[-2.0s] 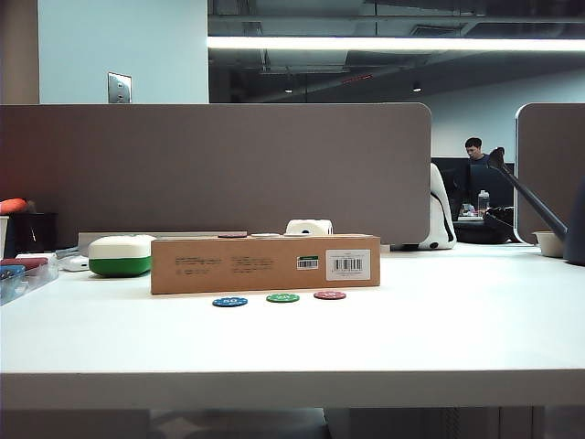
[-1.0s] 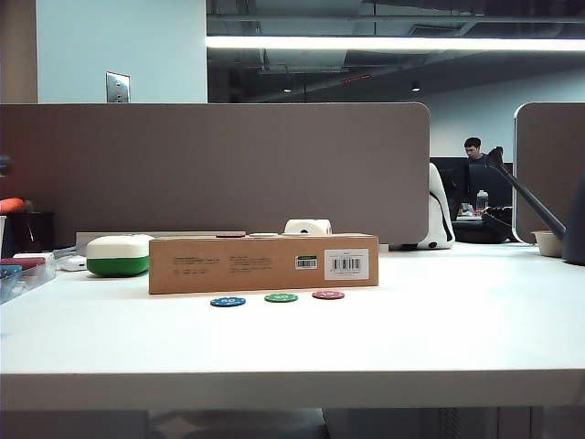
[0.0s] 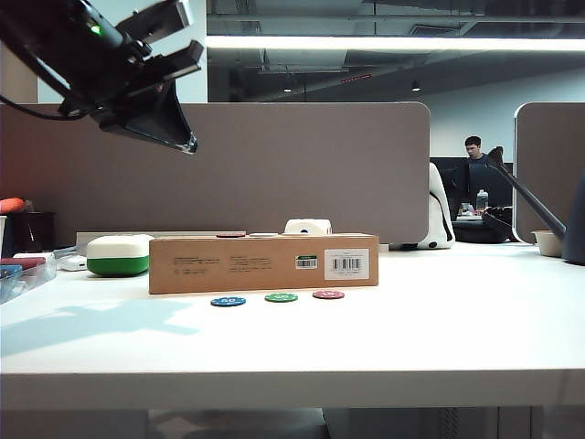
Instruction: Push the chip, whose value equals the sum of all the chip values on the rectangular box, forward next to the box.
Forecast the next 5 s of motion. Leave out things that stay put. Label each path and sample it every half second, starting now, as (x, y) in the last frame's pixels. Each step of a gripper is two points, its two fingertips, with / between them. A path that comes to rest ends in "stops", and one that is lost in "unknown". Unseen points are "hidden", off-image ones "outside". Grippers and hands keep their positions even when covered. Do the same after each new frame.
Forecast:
robot's left gripper: (195, 146)/(195, 146) (207, 173)/(207, 173) (222, 167)/(222, 167) (228, 175)/(228, 175) (230, 170)/(230, 170) stops
robot's right gripper: outside outside outside outside outside (470, 70)/(470, 70) (314, 230)/(314, 230) (276, 250)/(276, 250) (282, 259)/(282, 259) (285, 275)/(285, 275) (287, 301)/(287, 301)

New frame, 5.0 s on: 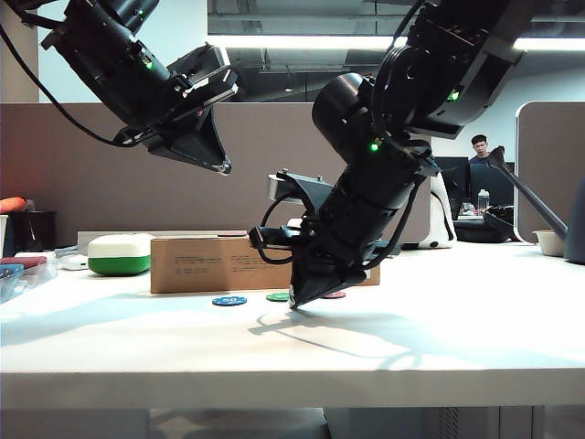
robot's right gripper: (287, 301)/(287, 301) (278, 302)/(278, 302) (273, 300)/(273, 300) (273, 298)/(273, 298) (289, 297)/(289, 297) (283, 295)/(283, 295) (280, 292)/(280, 292) (281, 253)/(281, 253) (303, 216)/(303, 216) (351, 137)/(351, 137) (448, 110)/(448, 110)

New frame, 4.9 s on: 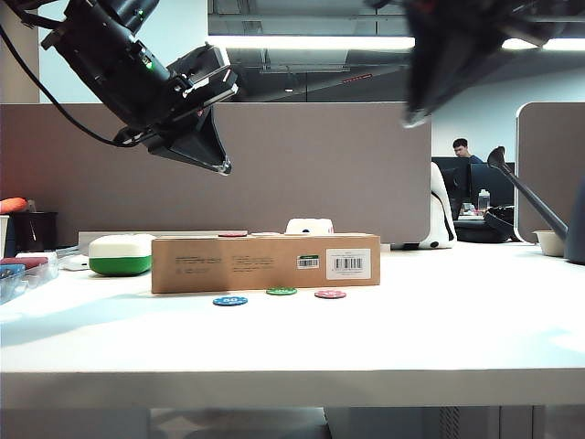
robot's left gripper: (230, 168)/(230, 168) (228, 153)/(228, 153) outside outside outside outside outside outside outside outside outside
robot's right gripper: (415, 117)/(415, 117) (546, 41)/(546, 41) outside outside outside stops

